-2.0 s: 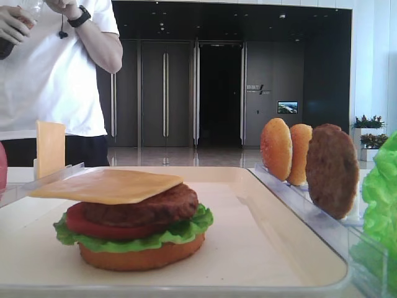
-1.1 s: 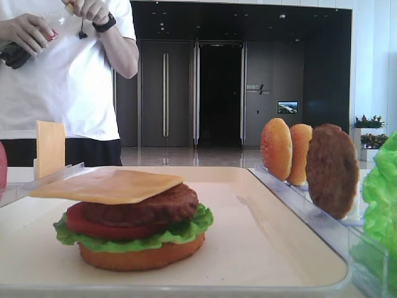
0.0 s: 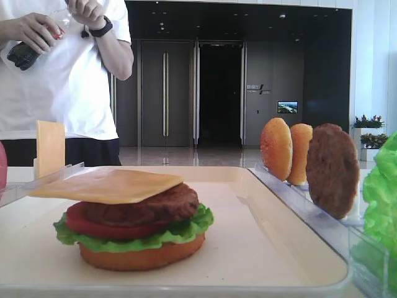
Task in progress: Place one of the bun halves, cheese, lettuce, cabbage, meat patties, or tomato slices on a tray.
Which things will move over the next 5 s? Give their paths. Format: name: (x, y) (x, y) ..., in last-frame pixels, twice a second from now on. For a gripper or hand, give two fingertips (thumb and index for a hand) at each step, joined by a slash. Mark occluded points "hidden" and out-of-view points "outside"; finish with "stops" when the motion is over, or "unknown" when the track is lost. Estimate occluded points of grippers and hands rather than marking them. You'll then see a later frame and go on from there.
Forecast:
cola bottle: (40, 38) (42, 37) (45, 36) (48, 33) (52, 30) (56, 27) (59, 24) (62, 22) (57, 20) (52, 19) (50, 20)
human hand on the left: (51, 22)/(61, 34) (53, 21)/(62, 31) (55, 20)/(64, 31) (58, 16)/(67, 27) (62, 12)/(70, 22) (65, 8)/(73, 18) (68, 6)/(76, 14) (70, 4)/(79, 10) (65, 4)/(73, 10) (62, 4)/(71, 10) (64, 5)/(73, 13)
human hand on the right: (68, 6)/(73, 6) (70, 5)/(76, 4) (73, 5)/(79, 4) (74, 3)/(80, 3) (76, 2)/(80, 1) (77, 0)/(81, 0) (81, 1)/(84, 0) (85, 1)/(87, 0) (80, 0)/(80, 0) (75, 0)/(76, 0) (73, 0)/(75, 0)
robot's right gripper: outside outside outside outside (372, 31)/outside (289, 23)/(319, 29) (282, 22)/(316, 29) (275, 47)/(309, 53) (265, 85)/(298, 90) (258, 98)/(291, 102) (265, 110)/(297, 114)

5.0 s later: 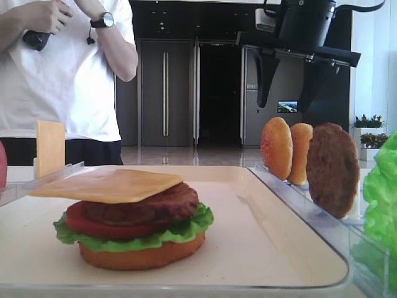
sesame top bun: (276, 150) (276, 150) (276, 150) (276, 150) (276, 149) (275, 149) (275, 148) (278, 134) (284, 105) (299, 75) (304, 65)
cola bottle: (50, 20) (57, 23) (58, 22) (84, 57) (120, 107) hidden hidden hidden hidden hidden hidden
human hand on the right: (73, 0)/(74, 0) (77, 3)/(79, 0) (76, 0)/(78, 0) (92, 29)/(97, 27) (118, 107)/(122, 107) (123, 152)/(125, 155) outside outside outside outside outside
robot's right gripper: (264, 111)/(296, 115) (259, 117)/(290, 122) (256, 117)/(288, 122) (256, 129)/(287, 134) (253, 136)/(284, 141) (264, 138)/(280, 140) (264, 138)/(280, 140) (266, 134)/(282, 136) (273, 89)/(289, 92) (286, 61)/(303, 64) (289, 46)/(306, 49)

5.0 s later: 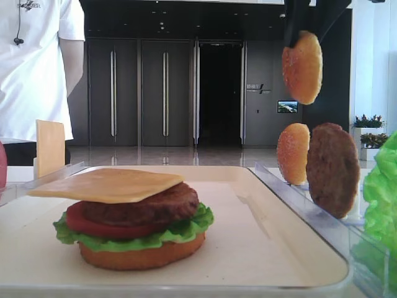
sesame top bun: (302, 68) (330, 35) (375, 7) (372, 0) (366, 0) (342, 0) (243, 5) (162, 15) (163, 5) (116, 38) (112, 39)
robot's right gripper: (288, 50)/(305, 54) (313, 14)/(332, 18) outside outside outside outside outside outside outside outside/(132, 10) outside/(134, 23)

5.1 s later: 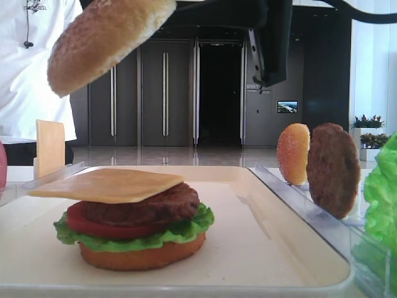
sesame top bun: (112, 39) (118, 60) (133, 106) (132, 121) (130, 119) (126, 118) (111, 116) (101, 119) (116, 134) (119, 135) (120, 138)
robot's right gripper: outside/(134, 22) (120, 7)/(133, 44) (143, 64)/(154, 94) (142, 76)/(152, 105) (142, 75)/(152, 105) (140, 74)/(151, 103) (121, 67)/(132, 98) (108, 78)/(119, 110) (129, 89)/(140, 118) (130, 89)/(141, 119) (132, 93)/(142, 122)

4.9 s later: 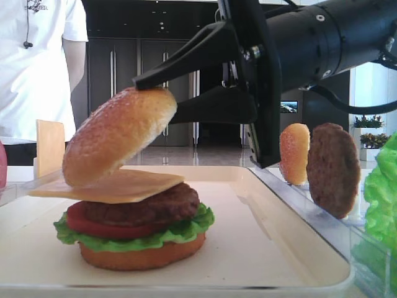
sesame top bun: (120, 137) (121, 140) (122, 143) (122, 147) (127, 153) (135, 162) (138, 170) (140, 174) stops
robot's right gripper: (131, 92)/(142, 121) (132, 94)/(143, 123) (133, 95)/(143, 124) (134, 100)/(146, 132) (133, 100)/(152, 145) (142, 105)/(167, 158) (150, 126)/(179, 176) (158, 118)/(188, 162) (210, 60)/(237, 97) outside outside

